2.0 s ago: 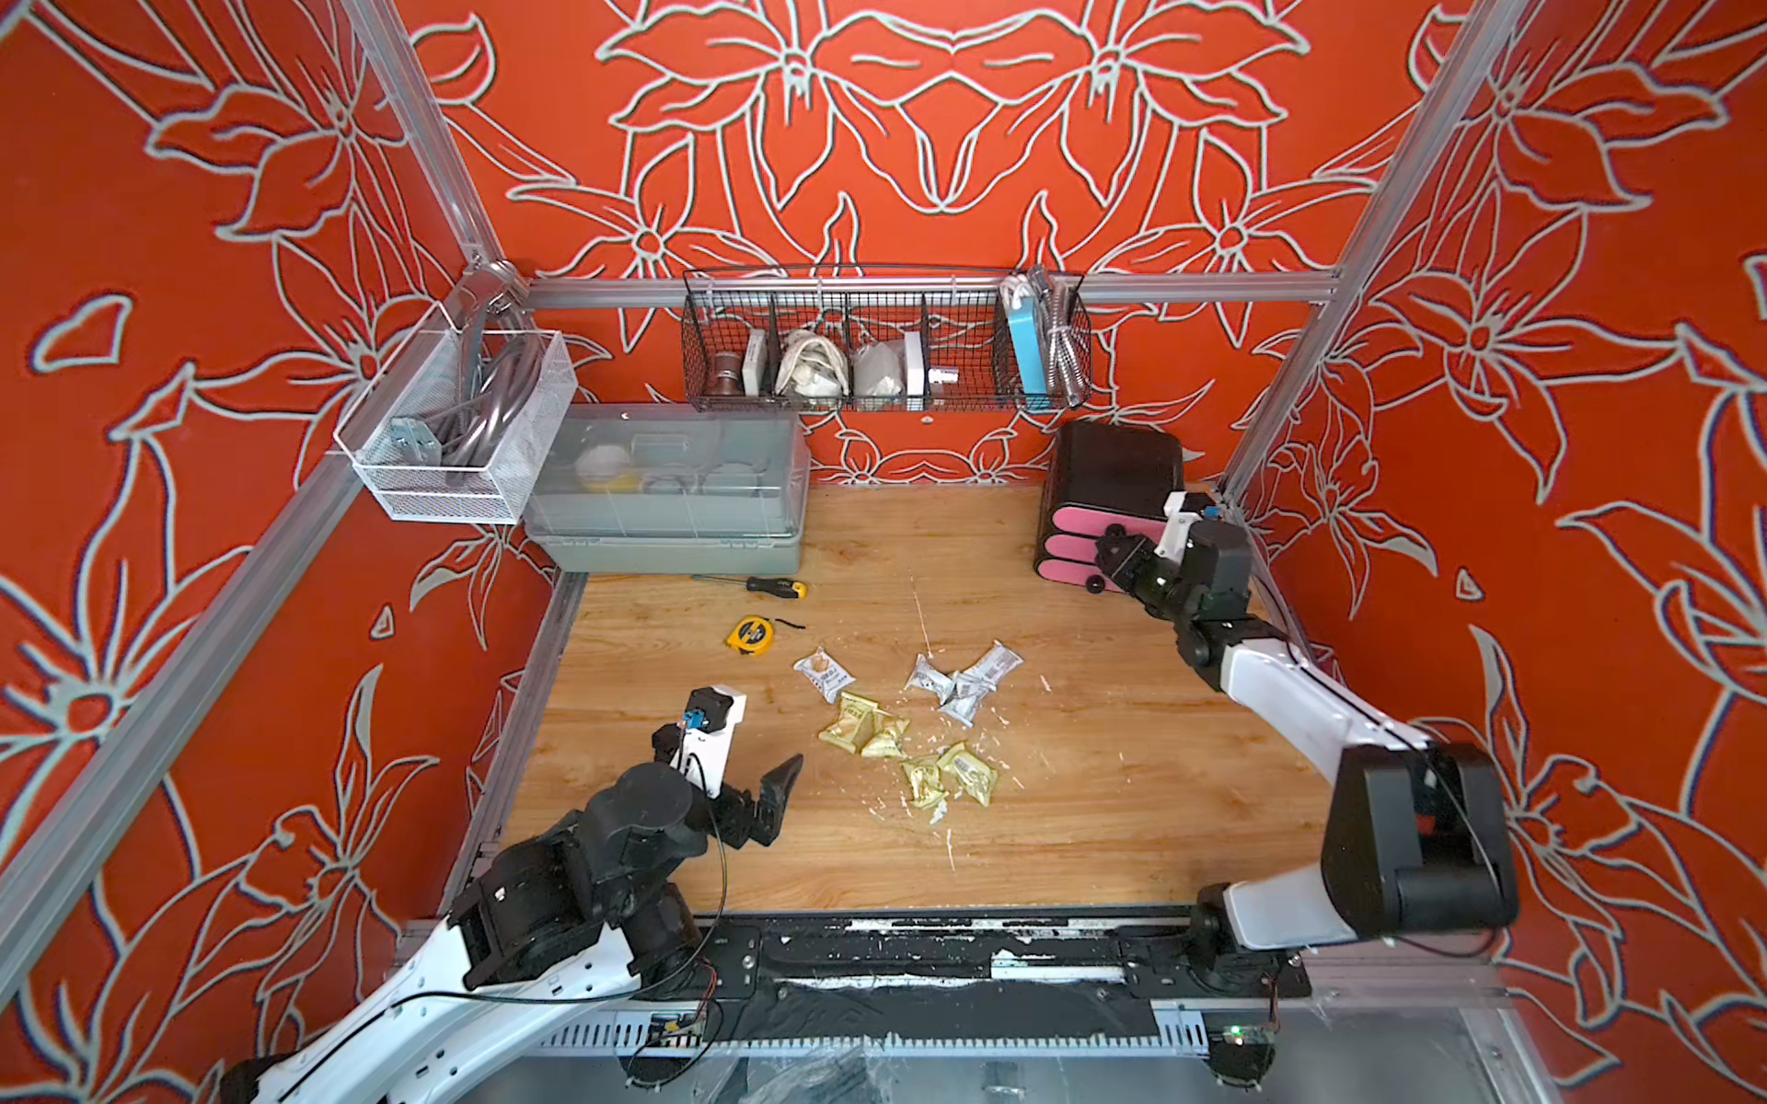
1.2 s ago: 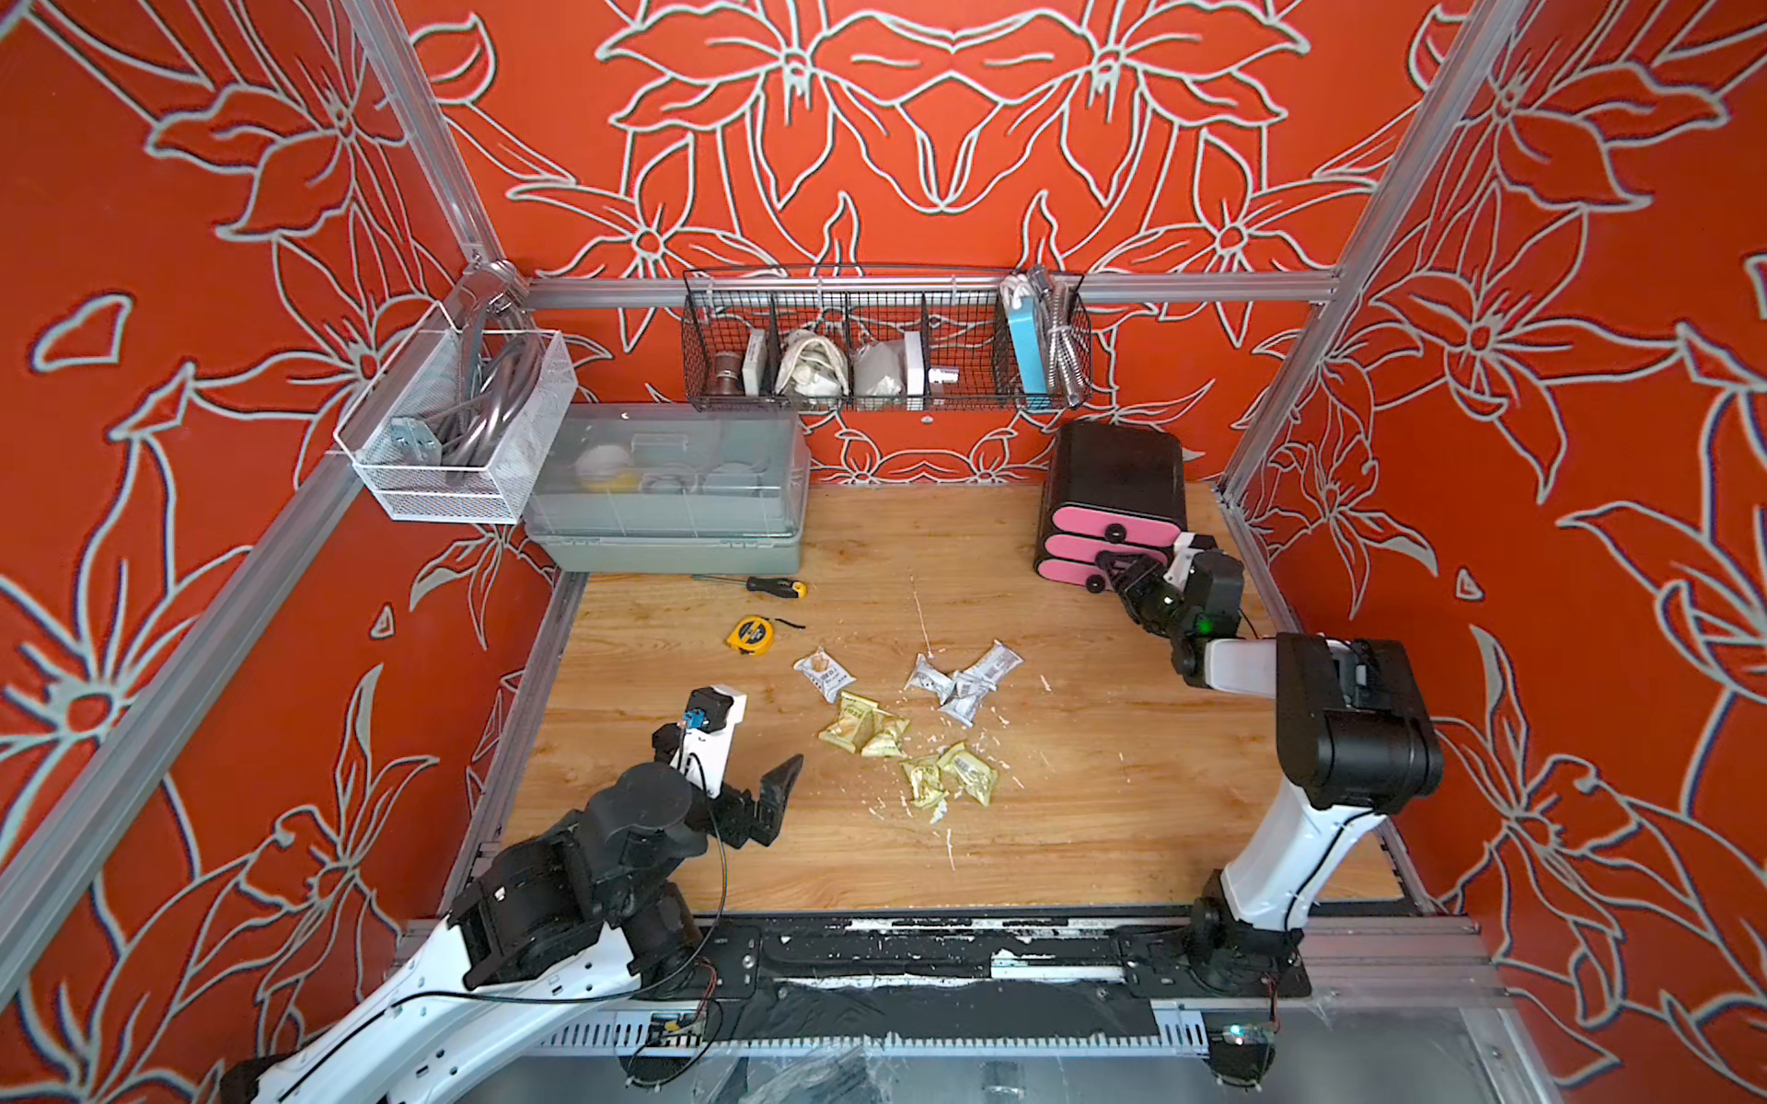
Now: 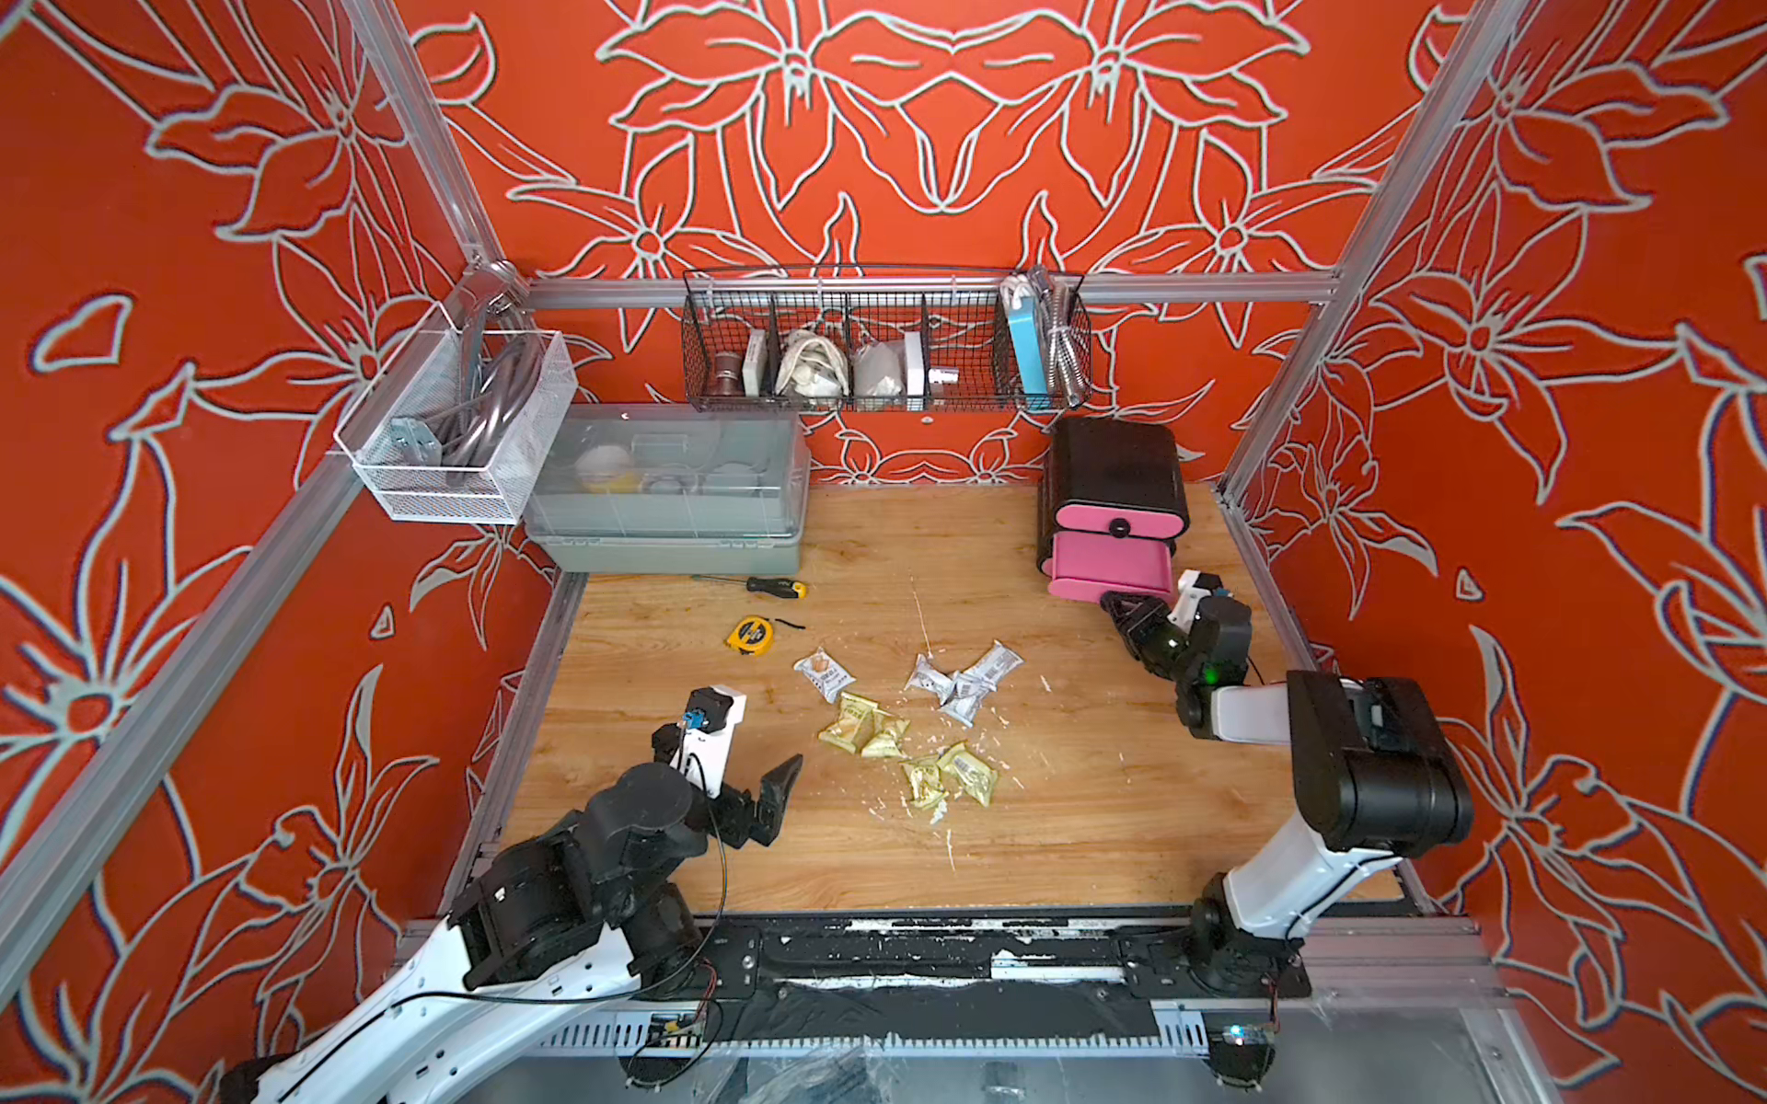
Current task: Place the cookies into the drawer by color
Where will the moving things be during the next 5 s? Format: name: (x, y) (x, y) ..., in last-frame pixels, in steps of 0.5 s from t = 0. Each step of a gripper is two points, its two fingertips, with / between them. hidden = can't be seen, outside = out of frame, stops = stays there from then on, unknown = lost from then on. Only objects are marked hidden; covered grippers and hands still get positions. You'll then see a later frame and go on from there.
white cookie packet: (964, 698) (964, 698) (964, 698) (964, 698) (964, 698) (964, 698) (960, 695) (980, 675) (1062, 594) (1103, 551) (1083, 580)
robot's right gripper: (1108, 596)/(1114, 608) (1104, 610)/(1112, 621) (1107, 629)/(1122, 647) (1124, 633)/(1153, 661) (1024, 702)/(1058, 698) (977, 707)/(1014, 716) (960, 698)/(979, 704) (977, 696)/(978, 697) (1058, 605)/(1061, 605) (1110, 556)/(1112, 556) (1081, 589)/(1083, 589)

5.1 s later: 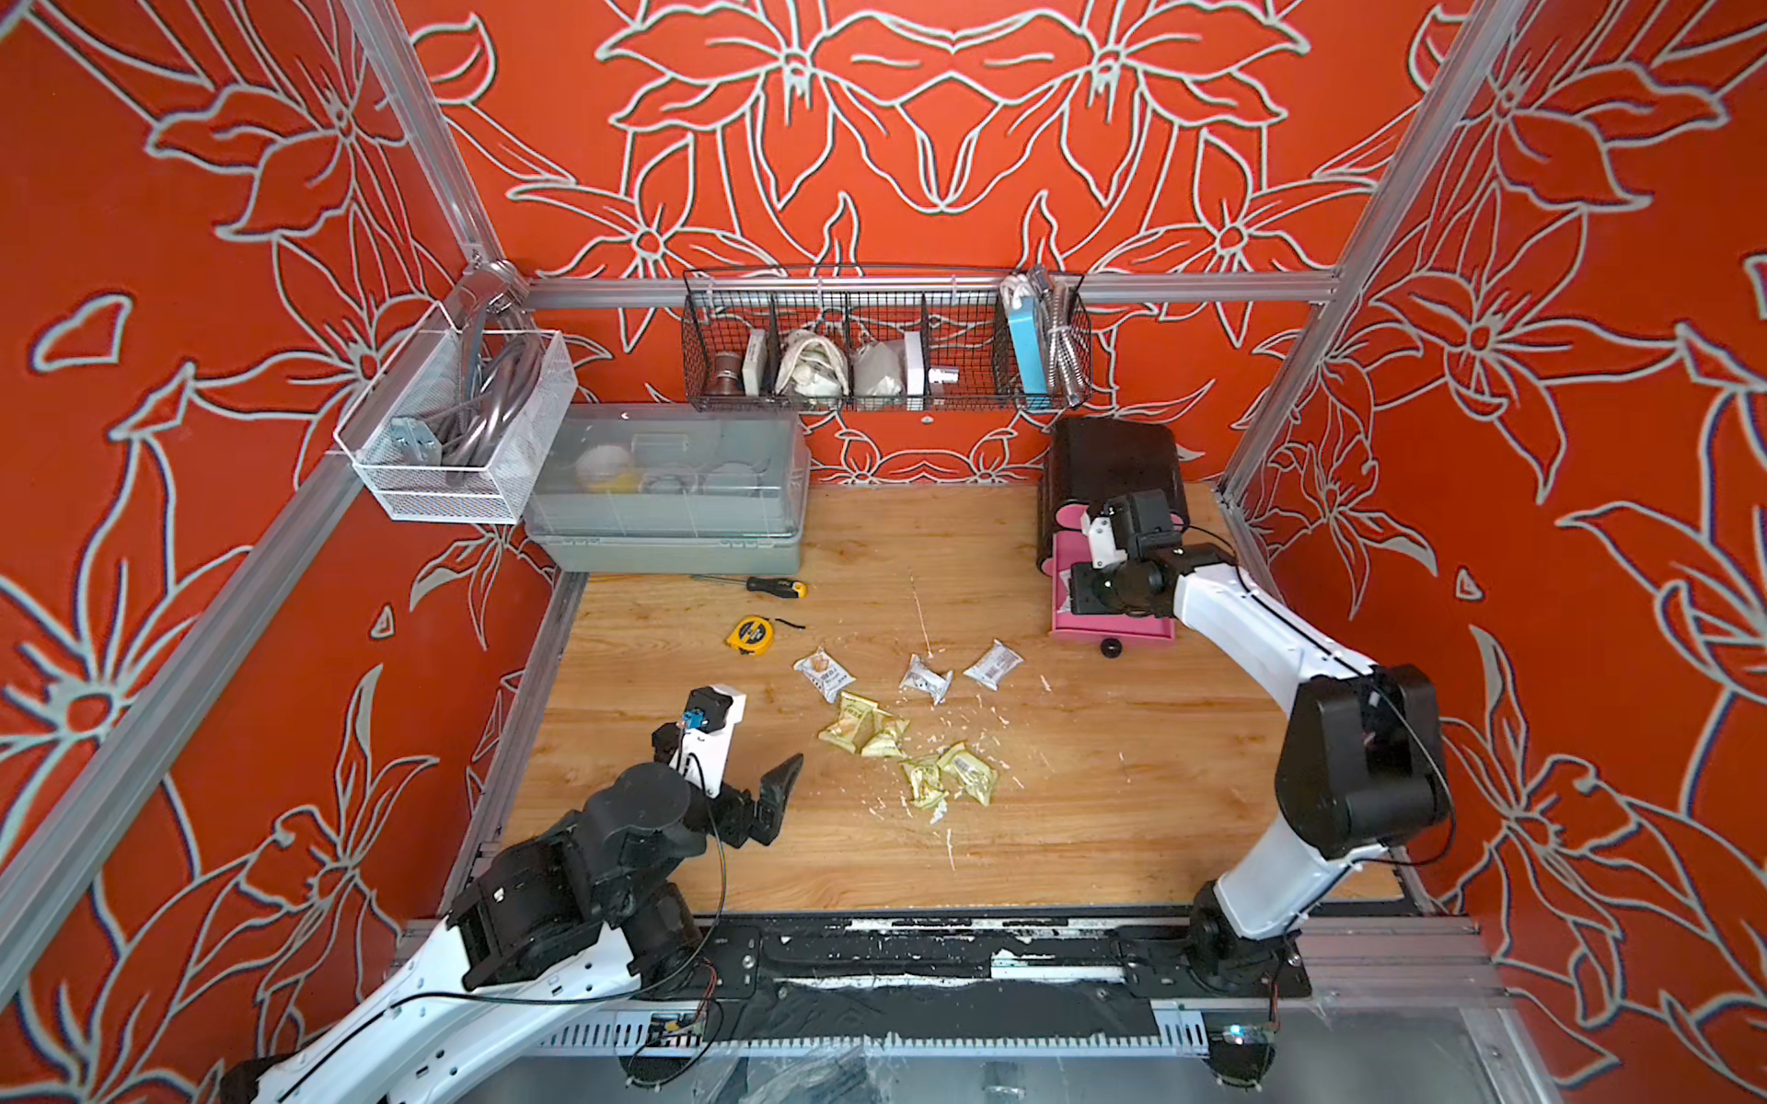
robot's right gripper: (1078, 593)/(1080, 592) (1072, 602)/(1083, 601) (1081, 560)/(1102, 559) (1010, 673)/(1035, 671) (989, 665)/(1038, 679) (976, 667)/(1030, 680) (981, 670)/(1017, 677) (989, 674)/(1016, 678) (1027, 614)/(1056, 614) (1093, 598)/(1121, 599) (1100, 607)/(1130, 608)

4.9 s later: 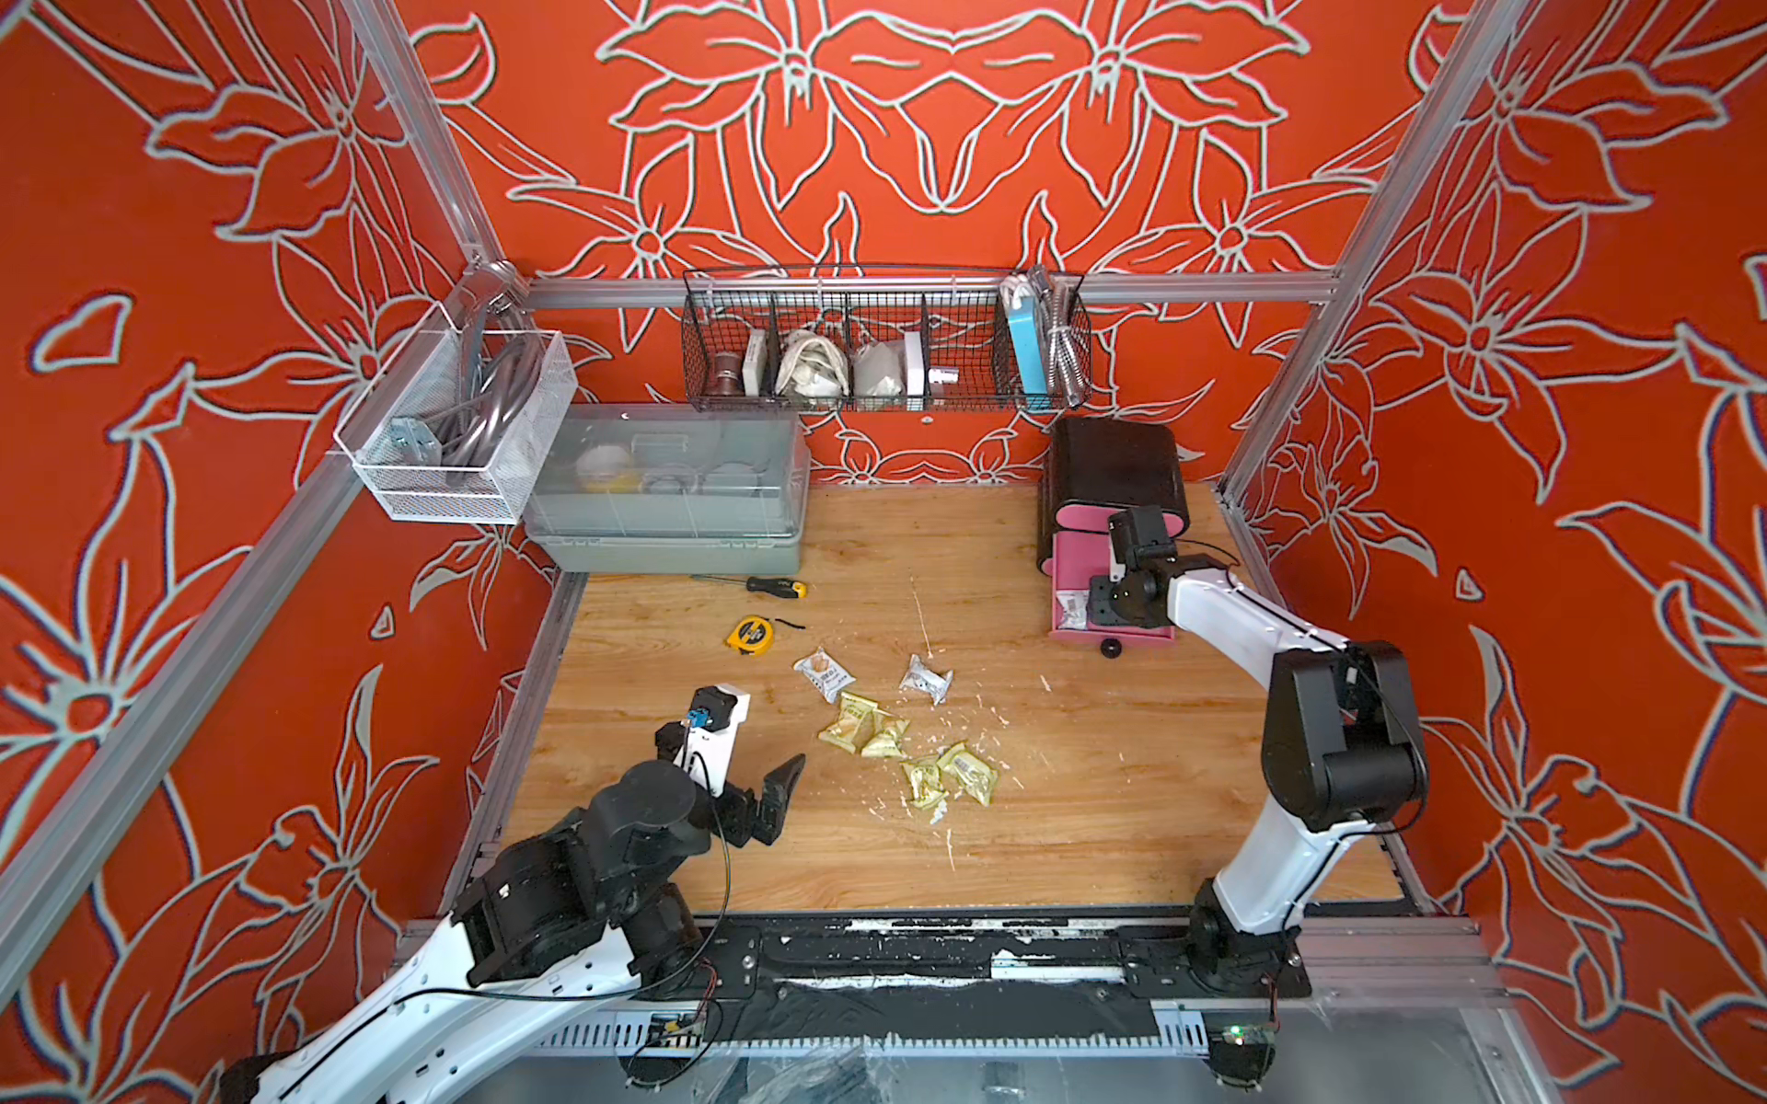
white cookie packet: (928, 679) (928, 679) (927, 679) (924, 677) (921, 676) (931, 655) (1027, 602) (1120, 587) (1140, 591) stops
robot's left gripper: (728, 722)/(803, 759) (728, 722)/(803, 759) (730, 722)/(804, 759) (731, 722)/(805, 760) (731, 722)/(805, 760) (731, 722)/(805, 760) (731, 722)/(804, 760) (731, 722)/(804, 760) (731, 722)/(804, 760) (735, 721)/(809, 758) (765, 713)/(838, 737)
robot's right gripper: (1102, 606)/(1129, 606) (1100, 583)/(1135, 586) (974, 633)/(1006, 631) (926, 683)/(959, 685) (922, 689)/(941, 690) (933, 679)/(945, 679) (1027, 608)/(1040, 610) (1145, 600)/(1158, 606) (1143, 595)/(1155, 601) (1137, 581)/(1163, 595) (1153, 565)/(1181, 582)

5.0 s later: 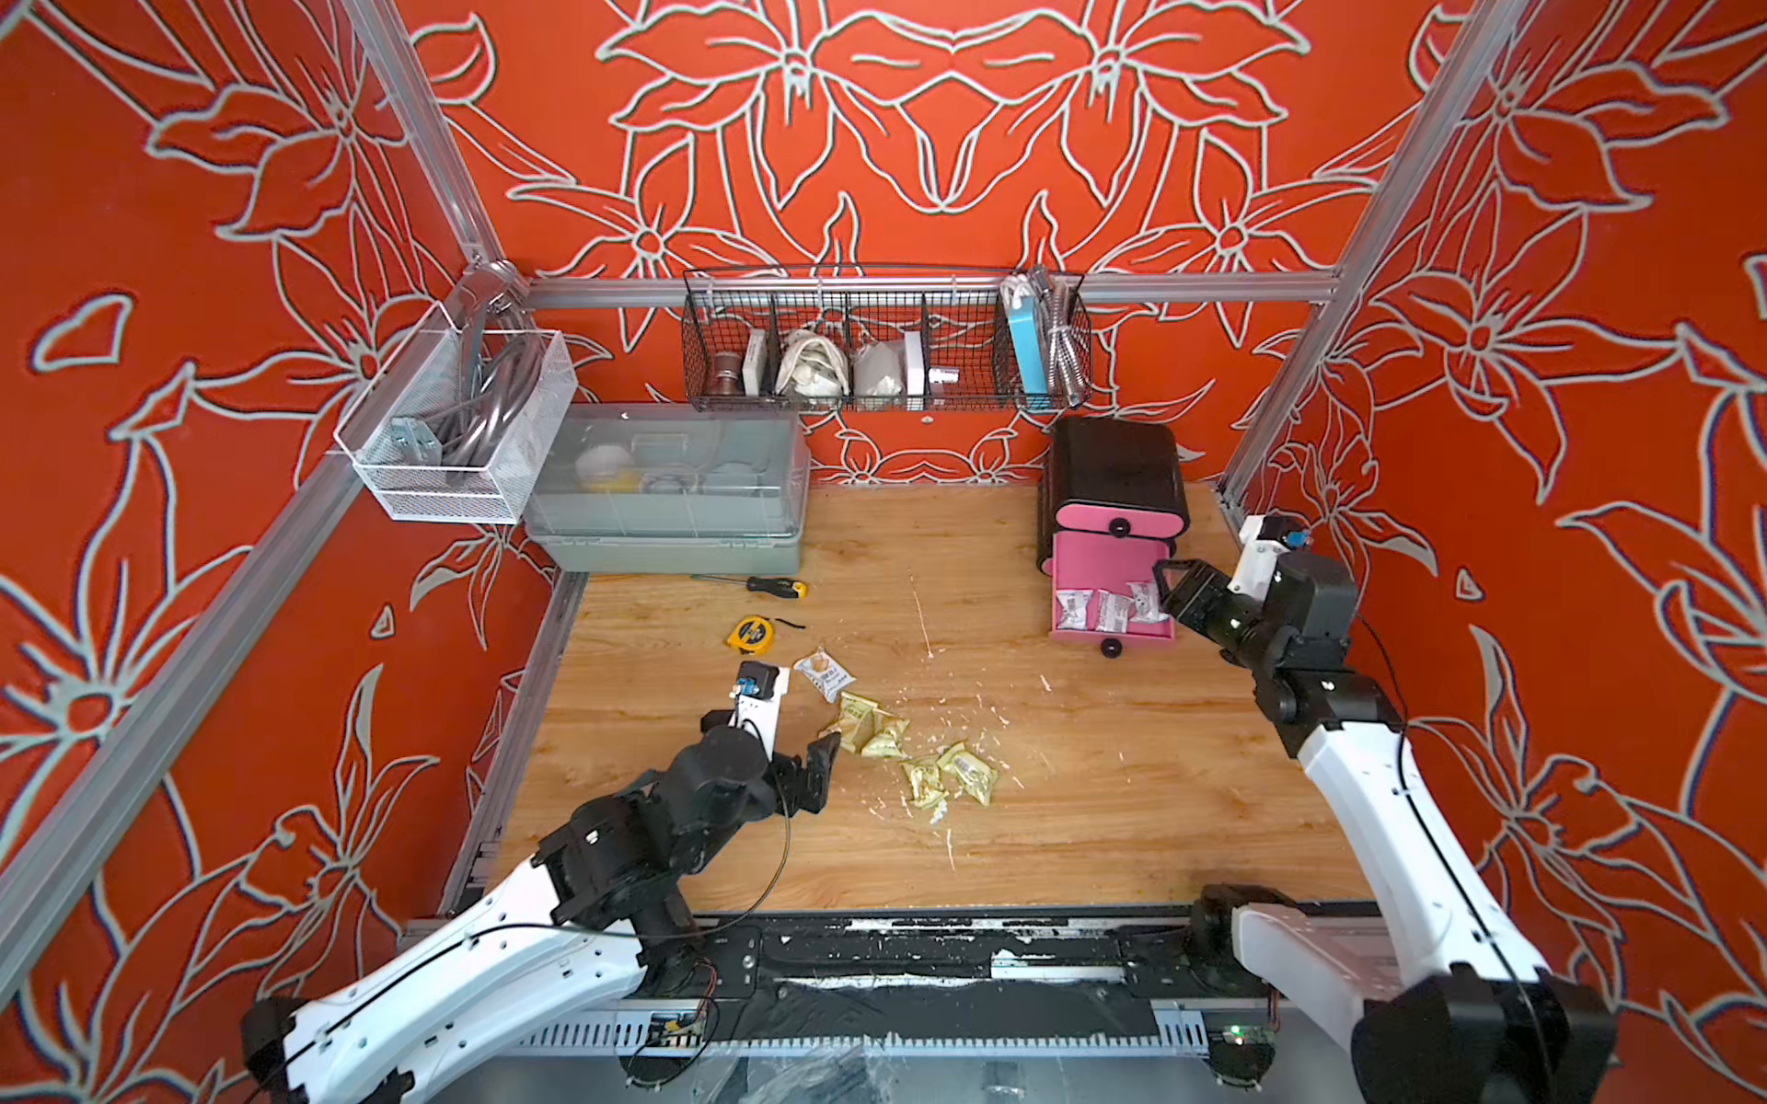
white cookie packet: (823, 673) hidden hidden (823, 673) (823, 673) hidden hidden (986, 596) hidden hidden hidden
robot's left gripper: (765, 713)/(838, 737) (782, 671)/(849, 671) (804, 668)/(865, 655) (805, 677)/(860, 669) (805, 679)/(858, 669) (809, 688)/(847, 673) (806, 699)/(831, 688) (899, 650)/(925, 644) (1042, 603)/(1068, 602) (1074, 577)/(1098, 579) (1069, 555)/(1116, 562)
robot's right gripper: (1153, 565)/(1181, 582) (1034, 693)/(1063, 696) (1029, 725)/(1064, 722) (1024, 746)/(1070, 733) (1024, 766)/(1069, 747) (1026, 767)/(1072, 752) (1030, 747)/(1085, 744) (1123, 711)/(1196, 738) (1104, 723)/(1170, 735) (1085, 745)/(1144, 746) (1102, 756)/(1163, 757)

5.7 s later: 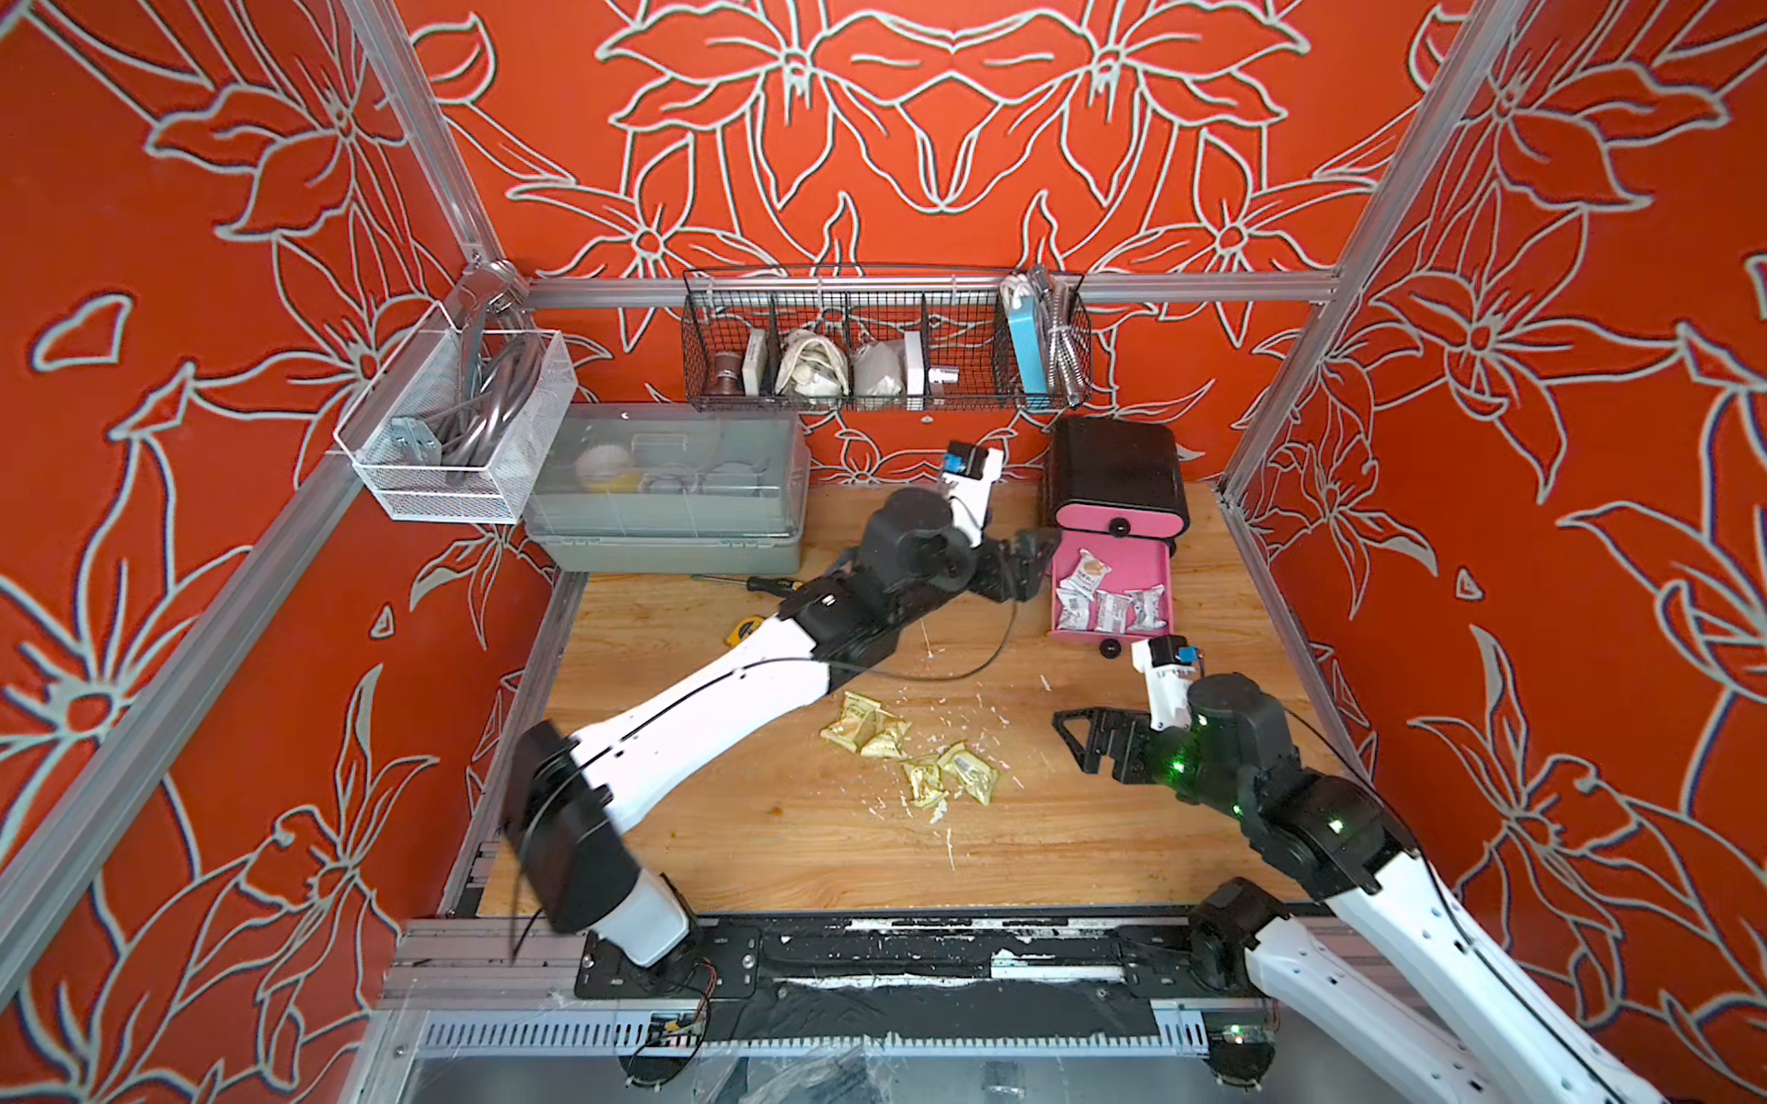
pink drawer: (1113, 588) (1113, 588) (1113, 588) (1113, 588) (1112, 588) (1110, 587) (1112, 580) (1117, 555) (1110, 527) stops
white cookie packet: (1071, 607) (1071, 607) (1071, 607) (1071, 607) (1071, 607) (1071, 607) (1073, 601) (1081, 571) (1074, 544) hidden hidden
white cookie packet: (1113, 613) (1113, 613) (1113, 613) (1113, 613) (1112, 613) (1110, 612) (1112, 604) (1117, 574) (1110, 546) hidden hidden
white cookie packet: (1146, 607) (1146, 607) (1146, 607) (1146, 607) (1146, 607) (1145, 607) (1145, 601) (1150, 569) (1146, 546) hidden hidden
robot's left gripper: (992, 516)/(1058, 537) (776, 688)/(840, 713) (678, 727)/(756, 739) stops
robot's right gripper: (1053, 718)/(1111, 722) (1026, 621)/(1072, 646) (1148, 611)/(1174, 662) (1142, 652)/(1155, 687) (1113, 653)/(1119, 673) (1102, 642)/(1107, 658) (1108, 633)/(1112, 647) (1114, 597)/(1119, 611) (1107, 559)/(1113, 572) (1104, 543)/(1112, 559) (1115, 563)/(1132, 591)

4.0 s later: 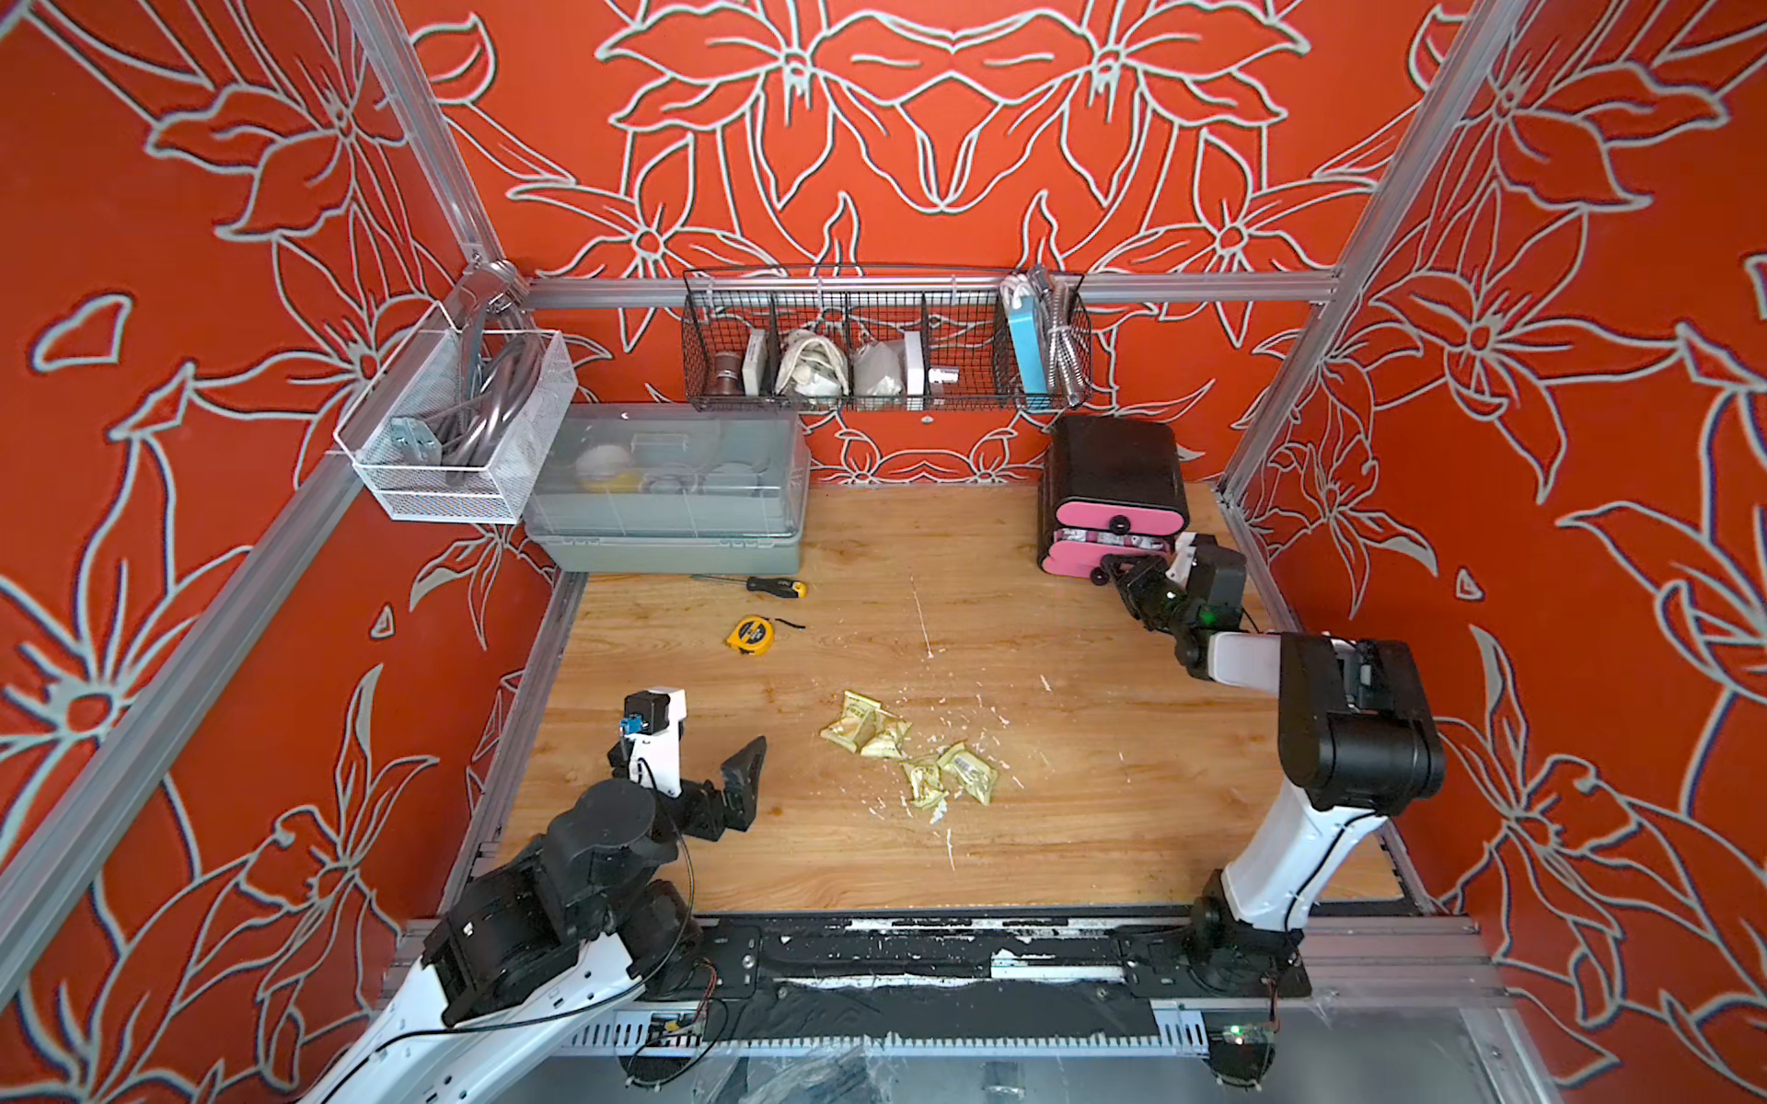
pink drawer: (1102, 544) (1102, 540) (1102, 538) (1102, 538) (1102, 538) (1102, 541) (1099, 580) (1097, 595) stops
robot's right gripper: (1107, 559)/(1113, 572) (1104, 543)/(1112, 559) (1115, 563)/(1132, 590) (1097, 581)/(1107, 606) (1097, 560)/(1101, 583) (1098, 566)/(1099, 579) (1098, 619)/(1101, 633) (1096, 626)/(1102, 651) (1101, 655)/(1114, 695) (1117, 686)/(1152, 689) (1024, 781)/(1064, 774)

